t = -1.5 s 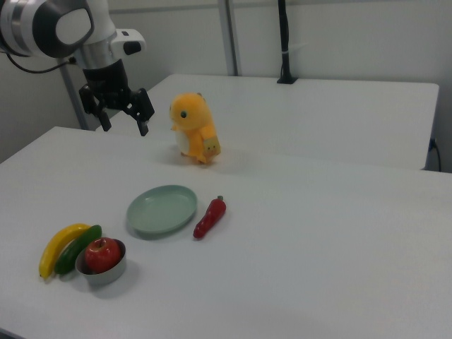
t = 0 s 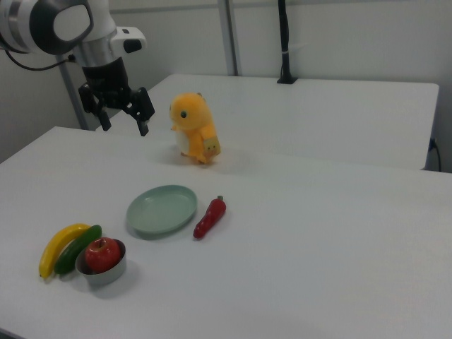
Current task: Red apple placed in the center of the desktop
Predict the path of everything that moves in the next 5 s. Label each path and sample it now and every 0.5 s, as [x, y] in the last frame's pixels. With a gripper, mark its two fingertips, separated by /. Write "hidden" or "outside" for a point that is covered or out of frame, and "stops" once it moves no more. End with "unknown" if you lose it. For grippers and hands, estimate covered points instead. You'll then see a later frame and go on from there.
red apple: [102, 255] [102, 255] [102, 255] [102, 255] [102, 255] [102, 255] [102, 255] [103, 255] [103, 254] [104, 249] [105, 243]
gripper: [144, 134]/[110, 130] [132, 140]/[98, 135] [109, 148]/[73, 144] [87, 180]/[47, 178] [88, 219]/[49, 218] [95, 242]/[57, 241] [107, 244]/[71, 245] [115, 245]/[80, 247] [119, 248]/[87, 251] [119, 254]/[91, 257] [119, 249]/[91, 252]

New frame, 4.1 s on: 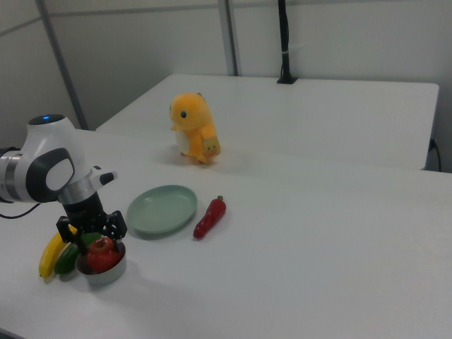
red apple: [103, 254] [104, 248] [105, 242] [118, 212] [132, 181] [146, 150] [189, 167] [235, 190] [239, 210] [241, 220] [240, 221]
gripper: [119, 250]/[87, 253] [119, 254]/[91, 257] [119, 243]/[91, 246] [114, 191]/[85, 193] [111, 149]/[81, 148] [154, 146]/[125, 143] [210, 165]/[184, 160] [247, 193]/[222, 187] [254, 218]/[229, 212] [253, 225]/[227, 219] [254, 222]/[224, 214]

